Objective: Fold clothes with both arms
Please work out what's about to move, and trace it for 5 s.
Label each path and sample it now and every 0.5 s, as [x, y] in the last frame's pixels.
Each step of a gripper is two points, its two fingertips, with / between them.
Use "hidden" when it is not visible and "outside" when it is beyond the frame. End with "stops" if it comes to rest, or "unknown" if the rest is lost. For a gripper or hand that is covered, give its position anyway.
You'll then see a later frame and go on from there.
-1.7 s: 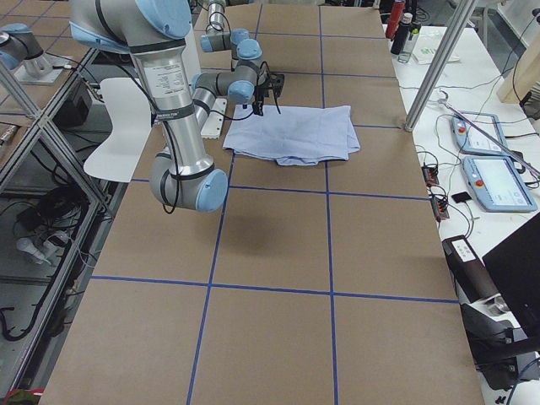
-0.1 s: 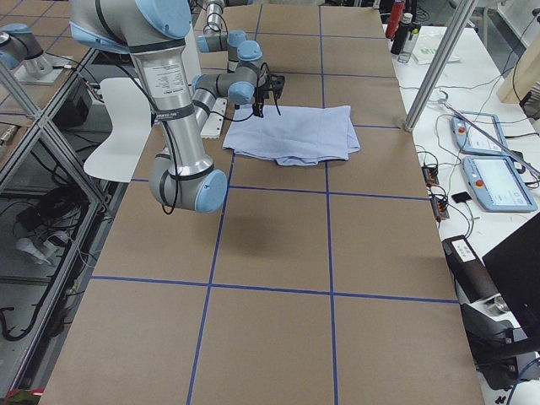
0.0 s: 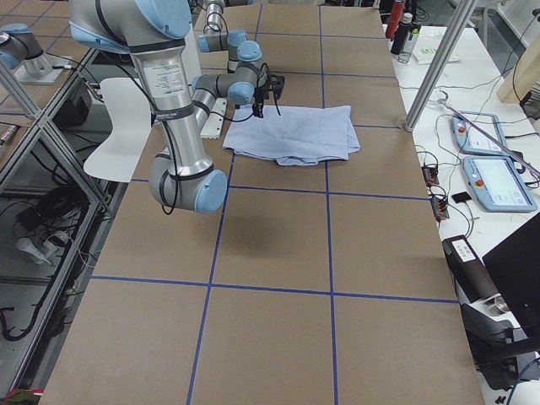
robot's left gripper: [238, 109]/[238, 109] [241, 105]/[241, 105] [244, 104]/[244, 104] stops
robot's right gripper: [267, 100]/[262, 117] [261, 108]/[254, 124] [240, 126]/[230, 140] [230, 137]/[219, 149] [238, 137]/[226, 149] [238, 138]/[227, 150] [239, 137]/[228, 148] [239, 137]/[227, 149] [237, 139]/[226, 150] [237, 140]/[227, 150] [237, 141]/[233, 145]

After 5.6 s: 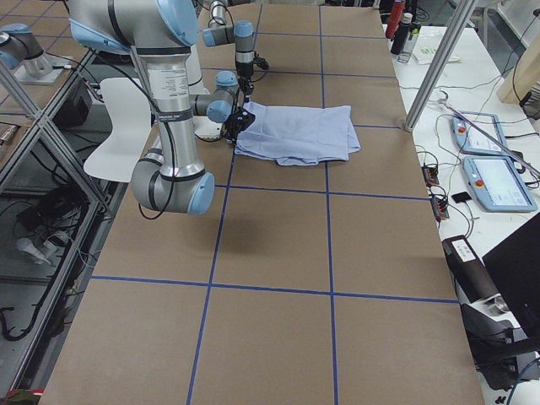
light blue shirt: [294, 133] [290, 131] [286, 129] [278, 126] [268, 124] [258, 122] [261, 122] [269, 122] [277, 123] [283, 124] [289, 125]
robot's left gripper: [247, 102]/[247, 102] [244, 95]/[244, 95] [239, 89]/[239, 89] [228, 79]/[228, 79] [210, 74]/[210, 74] [218, 68]/[218, 68] [238, 72]/[238, 72] [264, 78]/[264, 78] [285, 85]/[285, 85] [298, 85]/[298, 85] [301, 82]/[301, 82]
robot's right gripper: [236, 143]/[236, 143] [236, 137]/[236, 137] [226, 128]/[226, 128] [217, 119]/[217, 119] [204, 109]/[204, 109] [212, 110]/[212, 110] [235, 108]/[235, 109] [263, 113]/[263, 113] [283, 120]/[283, 120] [296, 122]/[296, 122] [302, 120]/[302, 120]

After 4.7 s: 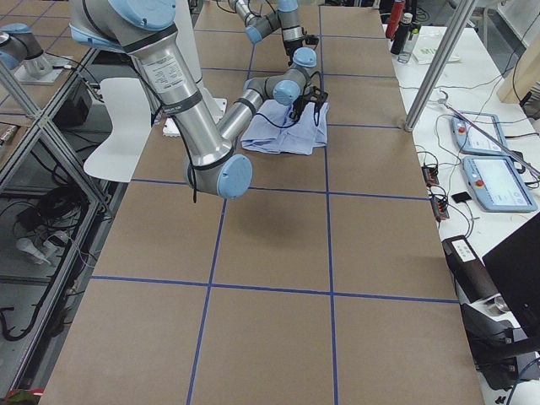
light blue shirt: [286, 124] [291, 126] [294, 128] [296, 129] stops
robot's left gripper: [300, 84]/[300, 84] [302, 82]/[302, 82] [306, 87]/[306, 87] [313, 95]/[313, 95] [317, 97]/[317, 97] [319, 96]/[319, 96] [328, 82]/[335, 83] [328, 76]/[338, 77] stops
robot's right gripper: [299, 121]/[299, 121] [304, 120]/[304, 120] [310, 123]/[309, 123] [316, 128]/[315, 128] [317, 133]/[317, 133] [318, 131]/[316, 135] [328, 115]/[319, 130] [321, 111]/[318, 128] [312, 120]/[317, 137] [305, 125]/[312, 139] [299, 129]/[305, 141]

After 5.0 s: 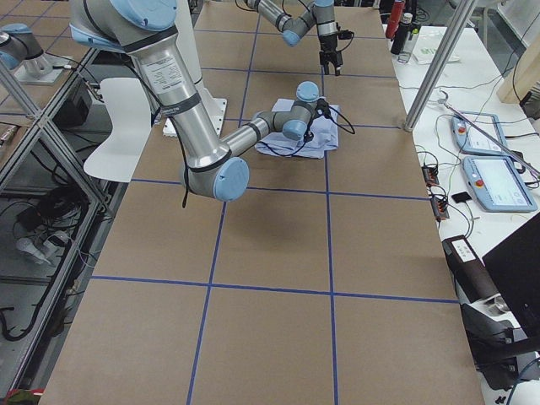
robot's left gripper: [328, 76]/[337, 77] [328, 76]/[337, 77] [327, 75]/[337, 77] [327, 75]/[337, 76] [328, 75]/[337, 76] [329, 73]/[339, 74] [329, 56]/[335, 58] [329, 34]/[330, 38] [327, 11]/[325, 18] [319, 1]/[317, 8] [314, 1]/[313, 8]
robot's right gripper: [298, 129]/[305, 141] [297, 133]/[300, 139] [300, 136]/[300, 136] [312, 135]/[312, 135] [315, 142]/[315, 142] [318, 133]/[323, 147] [327, 126]/[331, 144] [328, 131]/[327, 150] [321, 171]/[320, 193] [301, 212]/[301, 239] [291, 229]/[288, 257]

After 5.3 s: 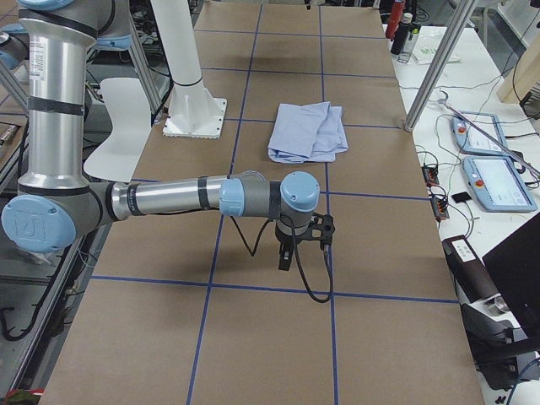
robot's left gripper: [310, 2]/[309, 10] outside/[310, 4] outside outside outside outside outside outside outside outside outside
robot's right gripper: [287, 236]/[283, 264] [287, 238]/[283, 266] [286, 240]/[281, 268] [284, 246]/[279, 274] [279, 254]/[274, 283] [272, 261]/[268, 291] [272, 262]/[267, 292] [270, 266]/[265, 296] [275, 265]/[271, 295] [280, 266]/[278, 297] [281, 263]/[279, 294]

